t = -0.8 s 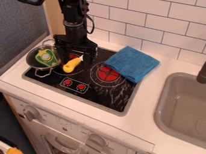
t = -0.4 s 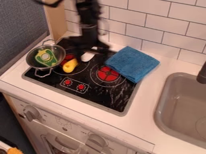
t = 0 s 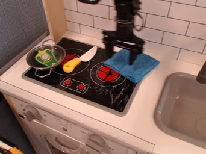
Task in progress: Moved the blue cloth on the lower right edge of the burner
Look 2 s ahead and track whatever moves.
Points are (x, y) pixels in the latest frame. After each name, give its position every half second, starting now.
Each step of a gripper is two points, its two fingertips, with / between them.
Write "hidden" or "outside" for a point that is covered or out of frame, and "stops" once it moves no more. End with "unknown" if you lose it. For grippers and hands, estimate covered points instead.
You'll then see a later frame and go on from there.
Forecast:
blue cloth: (132, 64) (132, 64) (127, 69) (111, 92) (104, 106)
black robot gripper: (109, 59)/(131, 65) (116, 63)/(137, 69) (115, 70)/(136, 77) (98, 94)/(120, 103) (90, 107)/(113, 117)

